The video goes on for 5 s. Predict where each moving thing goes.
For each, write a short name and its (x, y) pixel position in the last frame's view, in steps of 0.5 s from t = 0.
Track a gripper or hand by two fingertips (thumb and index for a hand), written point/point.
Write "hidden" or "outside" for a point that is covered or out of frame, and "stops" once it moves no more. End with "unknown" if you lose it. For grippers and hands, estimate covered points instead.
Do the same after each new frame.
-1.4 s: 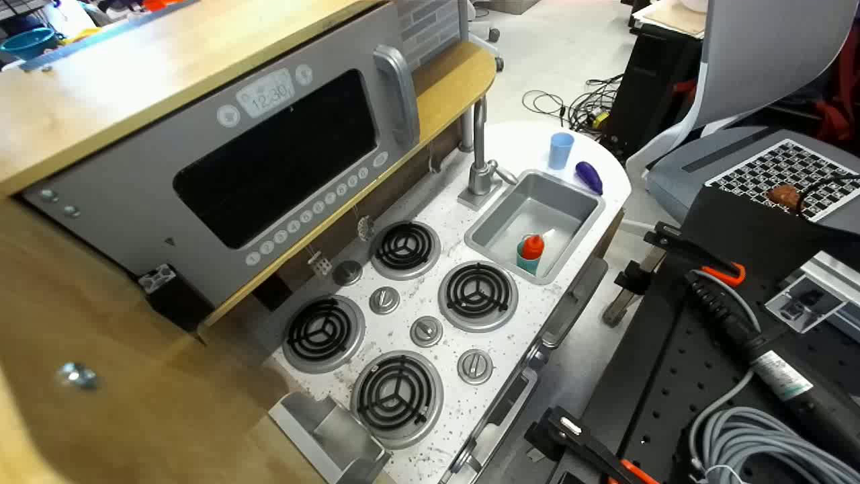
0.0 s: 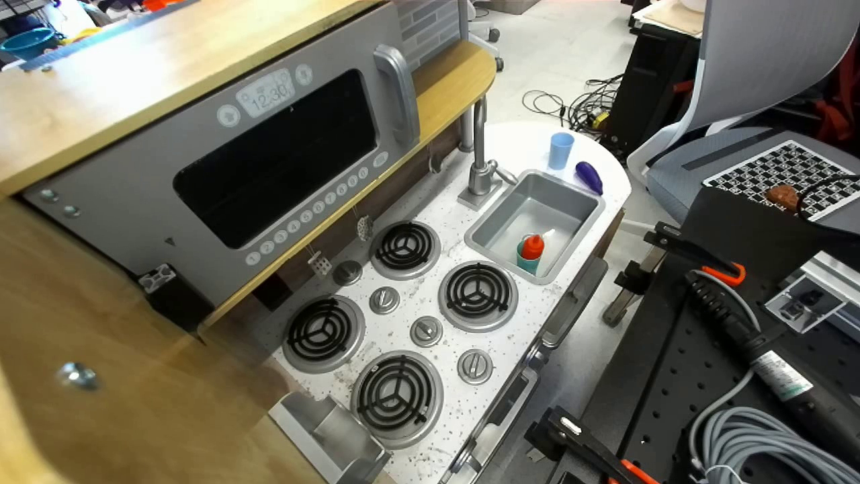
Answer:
human hand: outside outside outside outside outside outside (855, 32)/(825, 36) (850, 36)/(819, 43) (843, 44)/(812, 56) outside outside
gripper: outside outside (803, 51)/(784, 94) (763, 120)/(738, 152) (727, 162)/(698, 188) (674, 161)/(645, 185) (640, 152)/(611, 175) (617, 166)/(590, 189) (607, 176)/(586, 194) (600, 183)/(591, 190) (600, 183)/(591, 190)

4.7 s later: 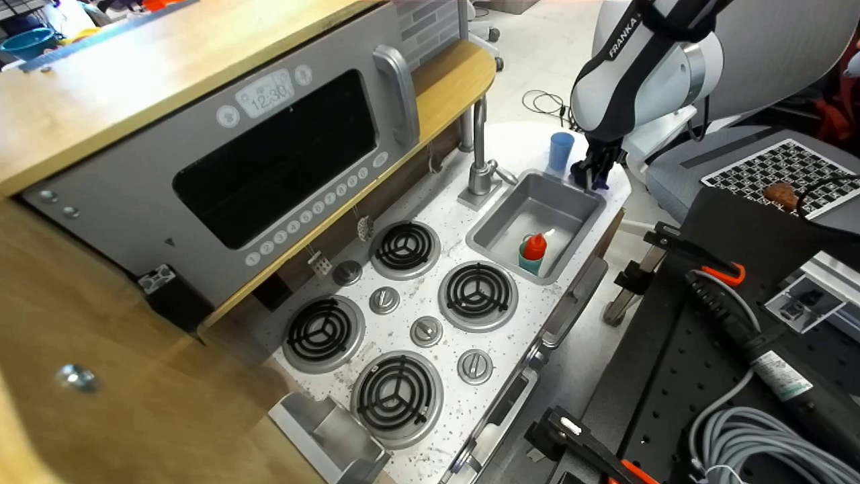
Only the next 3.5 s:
purple toy eggplant: (589, 177) (584, 184) (576, 196) (567, 204) (558, 211) (555, 216) (553, 220) (551, 225)
human hand: outside outside (857, 56)/(848, 67) (827, 53)/(811, 70) (797, 50)/(775, 74) outside outside outside
gripper: (601, 182)/(593, 190) (596, 189)/(588, 197) (591, 201)/(584, 209) (582, 212)/(576, 220) (569, 214)/(563, 222) (566, 229)/(560, 237) (565, 225)/(555, 241) (565, 192)/(548, 217)

